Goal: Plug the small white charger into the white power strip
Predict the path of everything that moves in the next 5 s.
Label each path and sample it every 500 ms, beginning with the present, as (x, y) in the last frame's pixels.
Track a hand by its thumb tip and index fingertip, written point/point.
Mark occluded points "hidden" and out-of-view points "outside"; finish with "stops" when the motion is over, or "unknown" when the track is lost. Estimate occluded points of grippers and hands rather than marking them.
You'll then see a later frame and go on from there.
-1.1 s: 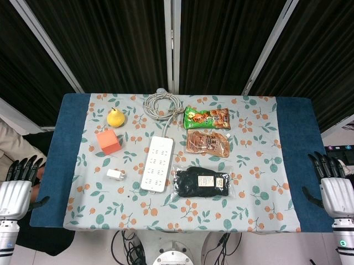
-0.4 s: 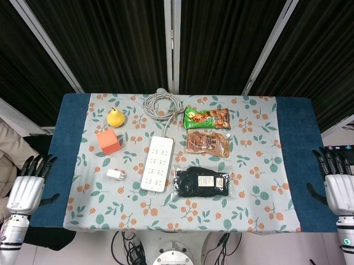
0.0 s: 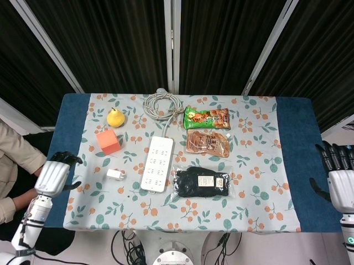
small white charger: (116, 174) (116, 174) (116, 174) (125, 177) (127, 178) (127, 178) (127, 178) (127, 176) (131, 168) (141, 154) (150, 155)
left robot hand: (81, 182)/(82, 163) (100, 173)/(99, 161) (108, 172)/(108, 160) (117, 175)/(117, 163) (116, 176)/(117, 161) (120, 191)/(131, 166) (124, 186)/(130, 171) (126, 182)/(131, 171) (130, 173)/(132, 163) (141, 159)/(144, 149) (152, 161)/(156, 150)
right robot hand: (310, 178)/(316, 145) (309, 179)/(314, 146) (309, 180)/(315, 146) (311, 180)/(317, 147) (312, 181)/(319, 148) (312, 183)/(318, 149) (315, 184)/(322, 150) (313, 183)/(321, 149) (313, 182)/(320, 149) (314, 183)/(322, 149) (315, 183)/(323, 149)

